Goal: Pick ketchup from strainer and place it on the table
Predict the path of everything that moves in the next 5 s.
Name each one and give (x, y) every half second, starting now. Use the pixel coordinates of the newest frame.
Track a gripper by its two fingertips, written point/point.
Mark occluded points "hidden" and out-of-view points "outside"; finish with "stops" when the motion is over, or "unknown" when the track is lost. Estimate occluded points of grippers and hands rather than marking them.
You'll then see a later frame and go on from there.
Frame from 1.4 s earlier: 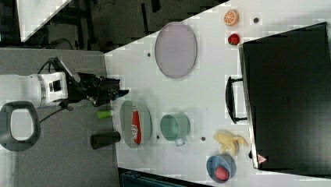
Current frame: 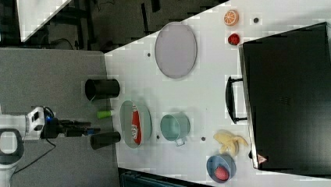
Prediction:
red ketchup bottle: (136, 124) (136, 124) (136, 124) (136, 124) (136, 124) (135, 123) (126, 123) (115, 122) (110, 114) (117, 89) (141, 90)
black robot gripper: (100, 130)/(91, 124) (105, 134)/(99, 131) (121, 137)/(117, 136) (135, 136)/(132, 135) (140, 133)/(137, 132) (140, 132)/(138, 131) (131, 132)/(128, 131) (120, 132)/(117, 131) (115, 125)/(112, 123) (123, 102)/(120, 101) (145, 103)/(142, 102)

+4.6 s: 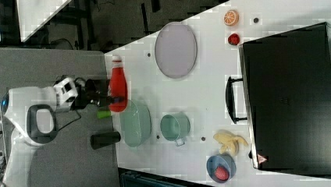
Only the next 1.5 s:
red ketchup bottle: (118, 86) (144, 90) (170, 95) (192, 98)
black robot gripper: (124, 99)/(121, 98) (148, 104)/(145, 102) (173, 108)/(170, 107) (194, 112)/(191, 111)

